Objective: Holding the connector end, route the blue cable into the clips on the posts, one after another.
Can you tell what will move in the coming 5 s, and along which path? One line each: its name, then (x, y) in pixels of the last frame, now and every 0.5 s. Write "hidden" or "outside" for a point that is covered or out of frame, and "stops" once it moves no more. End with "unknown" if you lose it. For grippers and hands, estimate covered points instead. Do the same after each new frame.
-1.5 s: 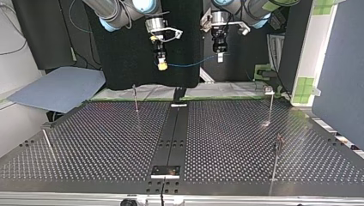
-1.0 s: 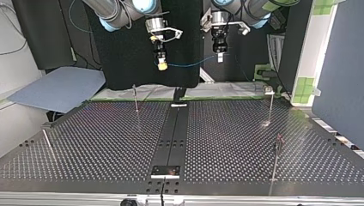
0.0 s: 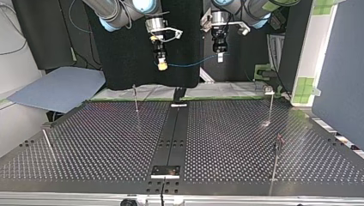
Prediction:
blue cable: (195, 64) (195, 64) (195, 64) (195, 64) (195, 64) (195, 64) (195, 64) (195, 64) (195, 64) (195, 60) (195, 55)
robot's right gripper: (163, 65) (163, 65) (163, 65) (163, 65) (163, 65) (163, 65) (163, 65) (163, 65) (163, 65) (163, 60) (164, 56)

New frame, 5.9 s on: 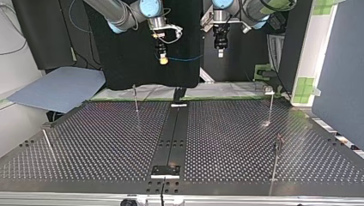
blue cable: (196, 58) (201, 64) (206, 70) (213, 78) (221, 86) (229, 94) (238, 102) (247, 109) (259, 118) (265, 125) (264, 130)
robot's left gripper: (220, 54) (223, 57) (229, 58) (230, 68) (240, 85) (258, 94) (260, 104) (276, 113) (289, 124) (312, 137) (308, 144)
robot's right gripper: (164, 59) (166, 70) (172, 81) (178, 85) (180, 88) (185, 98) (193, 106) (202, 111) (215, 118) (212, 123) (209, 125)

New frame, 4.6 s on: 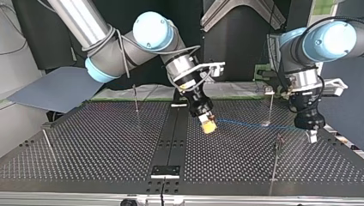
blue cable: (266, 127) (264, 131) (261, 133) (262, 132) (264, 131) (266, 131) (266, 131) (262, 135) (259, 140) (257, 144) (260, 145)
robot's left gripper: (312, 138) (305, 146) (300, 147) (300, 147) (303, 153) (301, 154) (303, 160) (298, 160) (300, 163) (300, 167) (303, 168)
robot's right gripper: (210, 124) (209, 125) (204, 128) (207, 126) (207, 125) (207, 129) (209, 130) (205, 137) (196, 141) (191, 144) (194, 149)

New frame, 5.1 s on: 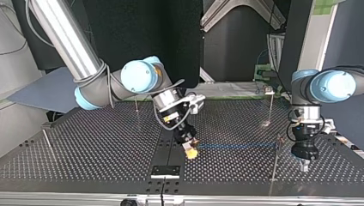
blue cable: (260, 146) (259, 145) (259, 145) (259, 145) (259, 145) (259, 144) (259, 140) (262, 140) (263, 140) stops
robot's left gripper: (303, 168) (301, 167) (302, 168) (298, 161) (301, 156) (297, 146) (289, 133) (285, 124) (285, 114) (269, 110) (272, 112)
robot's right gripper: (194, 149) (193, 149) (193, 148) (193, 148) (191, 148) (189, 149) (187, 149) stops

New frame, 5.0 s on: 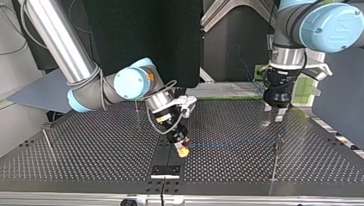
robot's left gripper: (272, 112) (278, 119) (283, 121) (288, 121) (289, 122) (284, 122) (270, 122) (263, 130) (262, 134) (250, 132) (248, 139)

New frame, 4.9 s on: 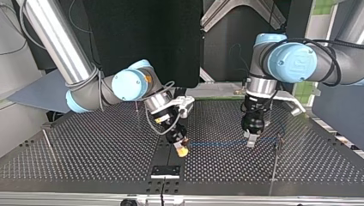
robot's left gripper: (247, 138) (248, 140) (245, 146) (240, 142) (243, 144) (247, 145) (247, 148) (247, 151) (234, 144) (217, 131) (205, 122)
robot's right gripper: (185, 147) (185, 147) (184, 147) (182, 148) (181, 148) (182, 147) (181, 147) (181, 145) (180, 134) (177, 122) (175, 114)

